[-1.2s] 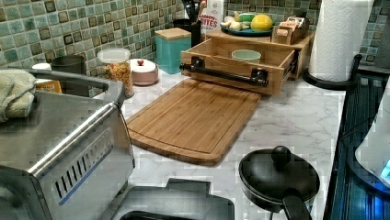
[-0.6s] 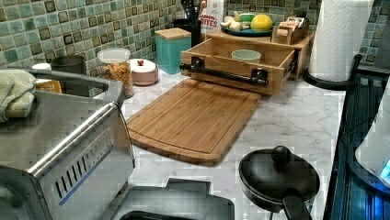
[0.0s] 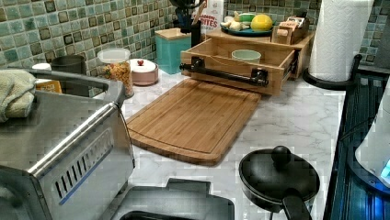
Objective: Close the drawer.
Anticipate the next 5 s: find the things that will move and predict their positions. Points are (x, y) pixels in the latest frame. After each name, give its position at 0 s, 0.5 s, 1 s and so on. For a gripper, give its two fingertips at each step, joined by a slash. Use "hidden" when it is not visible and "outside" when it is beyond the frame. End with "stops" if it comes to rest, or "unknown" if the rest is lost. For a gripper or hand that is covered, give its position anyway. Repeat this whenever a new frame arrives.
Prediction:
wooden drawer with black handle: (238, 66) (238, 66) (238, 66) (238, 66) (238, 66) (240, 64) (243, 61) (249, 57) (255, 52) stops
black robot gripper: (183, 32)/(186, 33) (192, 57)/(196, 57) (197, 75)/(201, 76) (198, 83)/(201, 84) (200, 87)/(204, 88) (204, 84)/(208, 85) (211, 78)/(215, 79) (219, 72)/(223, 73) (229, 66)/(232, 66) stops

